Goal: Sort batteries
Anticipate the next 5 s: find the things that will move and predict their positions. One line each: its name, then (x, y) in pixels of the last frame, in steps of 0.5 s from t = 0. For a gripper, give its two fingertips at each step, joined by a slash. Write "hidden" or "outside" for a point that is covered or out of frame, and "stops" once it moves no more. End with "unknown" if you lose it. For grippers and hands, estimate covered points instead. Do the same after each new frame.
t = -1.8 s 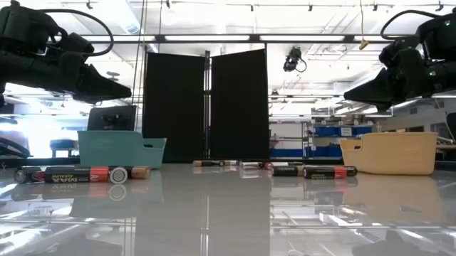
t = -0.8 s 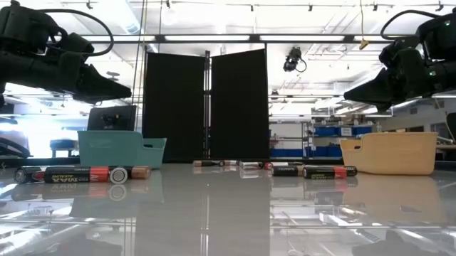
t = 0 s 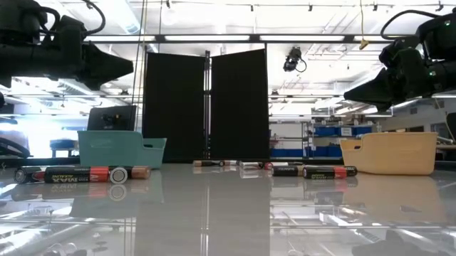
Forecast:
copper and black battery: (123, 173) (123, 173) (123, 173) (123, 173) (123, 173) (123, 173) (123, 173) (123, 173) (123, 173) (123, 173) (132, 168)
robot's left gripper: (133, 70)/(132, 65) (132, 65)/(132, 65) (134, 63)/(134, 63) (154, 71)/(154, 71) (141, 61)/(141, 61) (102, 78)/(102, 78) (116, 119)/(115, 119) (124, 142)/(113, 138) (126, 157)/(115, 155) (121, 178)/(110, 178) (122, 177)/(117, 177)

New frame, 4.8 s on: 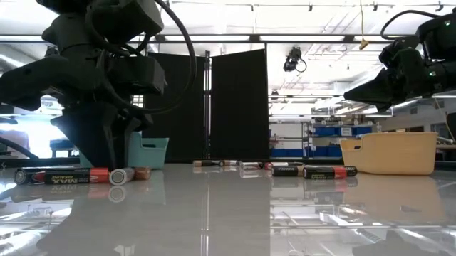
copper and black battery: (124, 174) (144, 160) (161, 105) (133, 129) hidden hidden hidden hidden hidden hidden hidden
silver battery: (122, 176) (127, 176) (190, 176) (253, 175) (298, 174) (312, 174) stops
robot's left gripper: (121, 178)/(111, 179) (139, 160)/(135, 160) (150, 107)/(150, 106) (119, 144)/(120, 144) (131, 132)/(133, 133) (168, 60)/(168, 60) (158, 61)/(158, 61) (147, 70)/(147, 70) (148, 61)/(147, 61) (150, 52)/(149, 52) (150, 45)/(149, 45)
robot's right gripper: (344, 96)/(344, 97) (344, 96)/(344, 97) (344, 96)/(344, 97) (343, 93)/(343, 94) (343, 93)/(343, 94) (343, 92)/(343, 93) (341, 76)/(341, 77) (341, 56)/(341, 56) (317, 59)/(317, 59) (286, 59)/(286, 60) (290, 63)/(293, 67)

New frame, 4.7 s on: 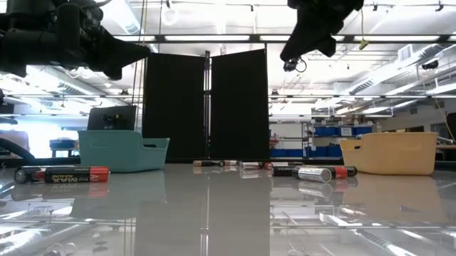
silver and black battery: (286, 165) (286, 165) (286, 165) (286, 165) (286, 165) (286, 165) (286, 158) (298, 131) (337, 123) (368, 132) hidden
robot's left gripper: (150, 51)/(150, 51) (150, 45)/(150, 45) (155, 51)/(155, 51) (156, 63)/(156, 63) (156, 66)/(156, 66) stops
robot's right gripper: (283, 58)/(284, 59) (294, 88)/(299, 93) (284, 123)/(285, 123) (282, 154)/(281, 151) (282, 160)/(280, 158) (285, 170)/(283, 168) (288, 167)/(287, 167) (286, 127)/(285, 127) (347, 111)/(346, 111) (372, 152)/(372, 152) (377, 171)/(378, 169)

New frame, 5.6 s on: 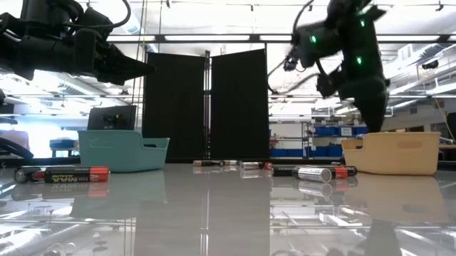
silver battery: (312, 174) (312, 174) (312, 174) (312, 174) (312, 174) (309, 174) (315, 174) (323, 174) (331, 174) stops
black and red battery: (325, 173) (325, 173) (325, 173) (325, 173) (325, 173) (325, 174) (375, 141) (409, 119) hidden hidden hidden
robot's right gripper: (375, 133)/(377, 130) (312, 102)/(315, 108) (339, 102)/(335, 111) (344, 154)/(339, 154) (345, 171)/(339, 169) (347, 177)/(345, 176) (378, 162)/(374, 162) outside outside outside outside

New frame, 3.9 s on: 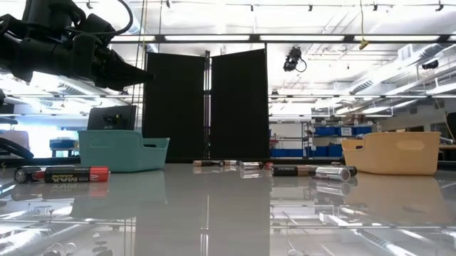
robot's right gripper: outside outside outside outside outside (334, 108)/(344, 109) (328, 140)/(341, 140) (322, 154)/(335, 153) (330, 160)/(342, 159) (331, 169)/(343, 169) (334, 169)/(337, 169)

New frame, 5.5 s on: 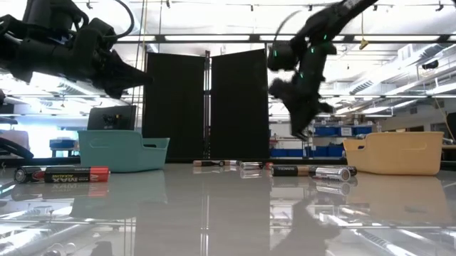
copper and black battery: (300, 136) (214, 69) (193, 41) (192, 37) (192, 34) (192, 35) (184, 60) hidden hidden hidden hidden
robot's left gripper: (153, 79)/(153, 78) (159, 70)/(159, 70) (181, 60)/(179, 50) (198, 44)/(195, 31) (201, 37)/(200, 31) (200, 41)/(199, 38) (190, 70)/(189, 67) (128, 122)/(126, 121) (127, 155)/(125, 155) (133, 160)/(130, 161) (150, 135)/(150, 135)
robot's right gripper: (291, 133)/(294, 134) (210, 62)/(212, 65) (192, 31)/(193, 35) (191, 27)/(192, 30) (190, 24)/(191, 27) (190, 24)/(192, 30) (220, 39)/(223, 45) (258, 104)/(258, 104) (262, 112)/(263, 112) (263, 113)/(264, 113) (255, 109)/(256, 109)

